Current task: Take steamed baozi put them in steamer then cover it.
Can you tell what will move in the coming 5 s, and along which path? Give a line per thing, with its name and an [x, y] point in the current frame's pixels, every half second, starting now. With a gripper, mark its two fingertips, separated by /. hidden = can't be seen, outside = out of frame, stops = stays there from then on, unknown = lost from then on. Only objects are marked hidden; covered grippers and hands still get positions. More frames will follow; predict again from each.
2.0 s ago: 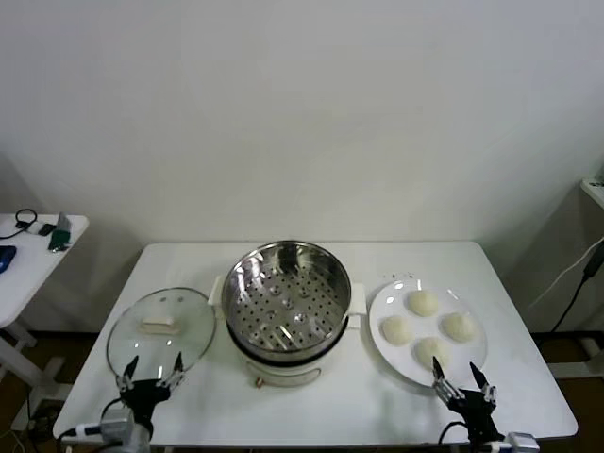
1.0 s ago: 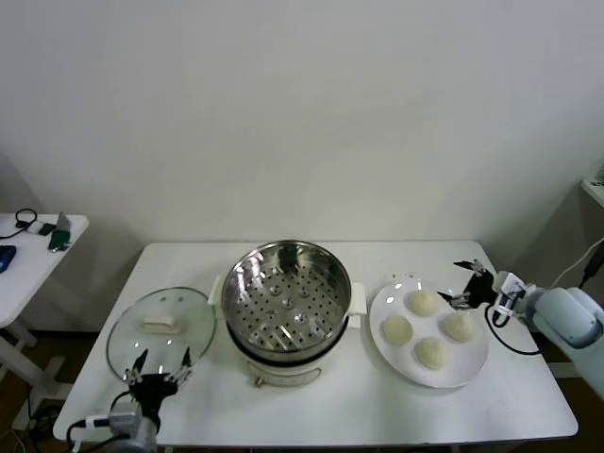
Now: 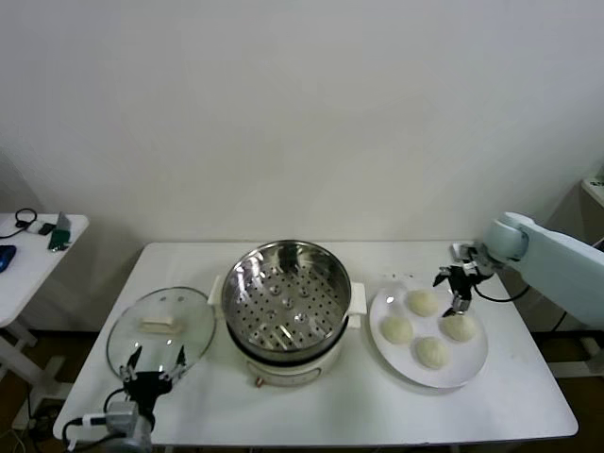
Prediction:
white baozi: [423, 302] [422, 301] [421, 301] [418, 291] [383, 255] [320, 250] [291, 268] [289, 274] stops
robot's left gripper: [143, 345]/[184, 344] [141, 348]/[182, 347] [141, 349]/[182, 348] [137, 351]/[178, 350] [133, 347]/[174, 347] [128, 346]/[170, 346] [126, 348]/[169, 348] [128, 348]/[170, 348] [129, 346]/[171, 346] stops
robot's right gripper: [436, 287]/[445, 317] [426, 285]/[436, 314] [424, 289]/[432, 313] [421, 278]/[430, 300] [366, 221]/[385, 242] [296, 252]/[324, 264] [279, 265]/[306, 272] [280, 270]/[308, 276] [293, 252]/[327, 266] [377, 238]/[397, 270] [404, 287]/[414, 322]

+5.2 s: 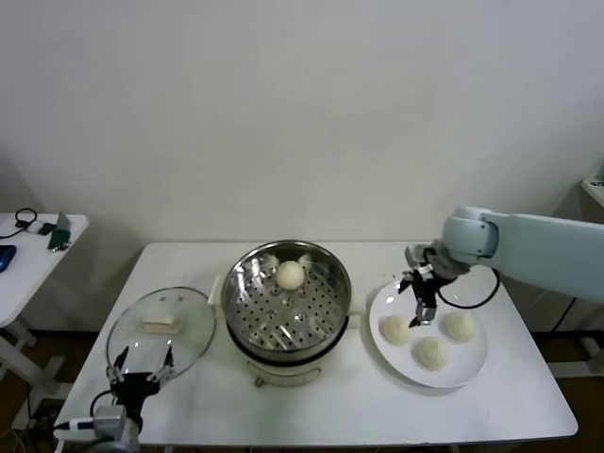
white baozi: [396, 329] [396, 329] [401, 310] [406, 291] [411, 272] [345, 240] [282, 266] [259, 290] [253, 297] stops
robot's left gripper: [130, 345]/[172, 344] [130, 348]/[172, 347] [128, 349]/[170, 348] [126, 349]/[168, 348] [125, 345]/[168, 344] [123, 339]/[166, 338] [118, 337]/[162, 336] [117, 338]/[161, 337] [117, 336]/[160, 335] [120, 335]/[163, 334] [124, 333]/[167, 333]
robot's right gripper: [405, 298]/[414, 332] [403, 308]/[412, 340] [400, 315]/[406, 341] [401, 315]/[406, 333] [411, 250]/[418, 269] [328, 223]/[336, 244] [276, 261]/[285, 281] [257, 280]/[266, 299] [253, 279]/[266, 307] [305, 244]/[323, 276] [412, 270]/[431, 305]

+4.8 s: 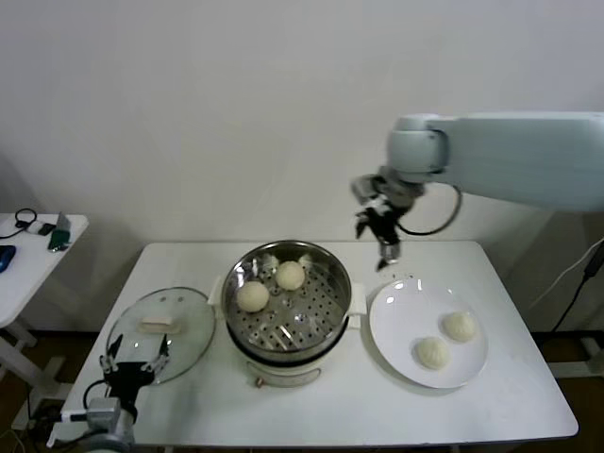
white baozi: [432, 353] [432, 353] [432, 353] [432, 353] [431, 351] [426, 332] [408, 284] [351, 300] [293, 315] [288, 328] [287, 333]
robot's right gripper: [379, 245]/[397, 279] [432, 303]/[450, 339] [433, 323]/[448, 358] [433, 334]/[447, 369] [435, 337]/[446, 365] [428, 325]/[440, 350] [403, 235]/[420, 257] [310, 242]/[337, 257] [284, 307]/[313, 315] [277, 325]/[306, 330] [272, 311]/[311, 320]

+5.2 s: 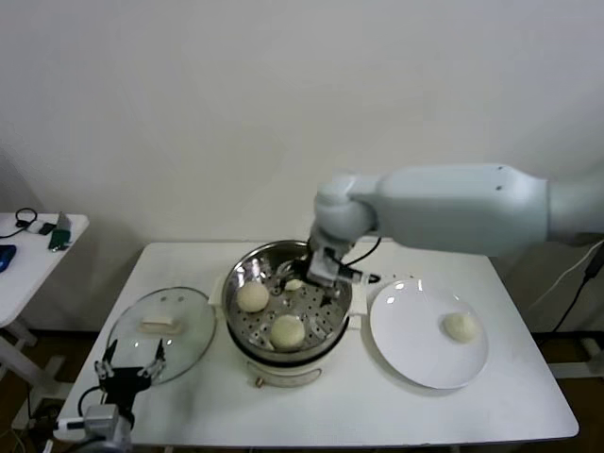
white baozi: [460, 327] [460, 327] [459, 326] [459, 326] [459, 326] [444, 303] [423, 266] [352, 255] [323, 283] [319, 297] [320, 298]
robot's right gripper: [292, 288]/[330, 304] [406, 254]/[429, 287] [464, 288]/[480, 322] [470, 307]/[483, 340] [463, 312]/[474, 341] [457, 312]/[466, 335] [423, 253]/[432, 277] [347, 239]/[358, 266] [321, 273]/[334, 298] [320, 287]/[333, 311] [319, 272]/[336, 305]

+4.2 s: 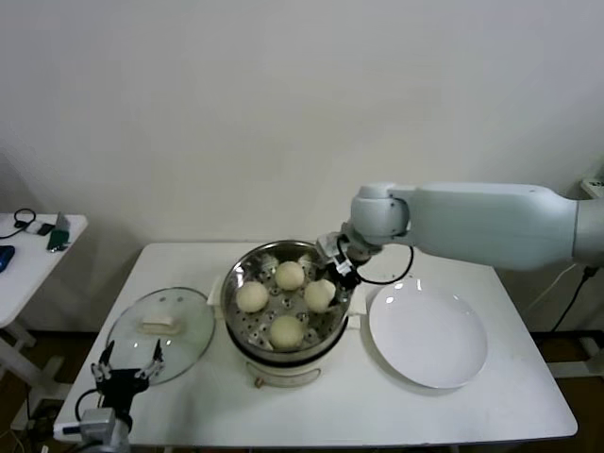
robot's left gripper: [115, 339]/[160, 337] [114, 338]/[159, 336] [114, 335]/[159, 333] [120, 330]/[165, 329] [124, 317]/[168, 318] [115, 310]/[160, 314] [98, 304]/[137, 318] [123, 313]/[144, 331] [141, 310]/[154, 328] [146, 299]/[157, 318] [152, 303]/[158, 313]
robot's right gripper: [322, 282]/[335, 307] [319, 284]/[334, 311] [317, 256]/[329, 291] [320, 173]/[303, 207] [420, 180]/[389, 200] [472, 250]/[436, 260] [474, 325]/[436, 328] [467, 340]/[428, 340] [467, 348]/[427, 348] stops

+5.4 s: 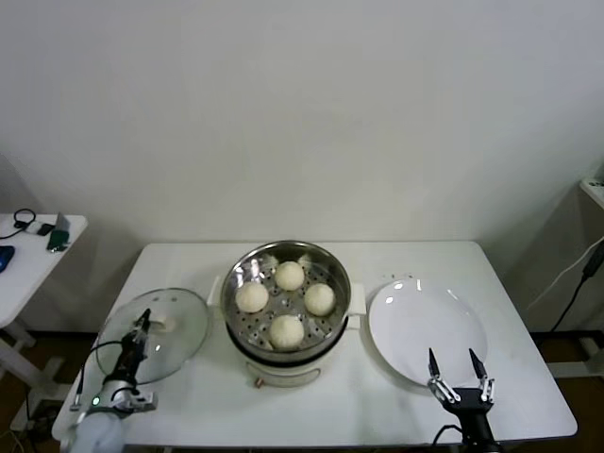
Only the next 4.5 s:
glass lid with white handle: [153, 336] [129, 299] [160, 267] [213, 277] [266, 288] [287, 293] stops
robot's left gripper: [152, 308]/[153, 310] [121, 272]/[122, 274] [143, 232]/[145, 234] [216, 241]/[217, 244] [269, 252]/[270, 254] [285, 254]/[286, 257] [283, 256]/[283, 259] [282, 259]/[283, 261] stops

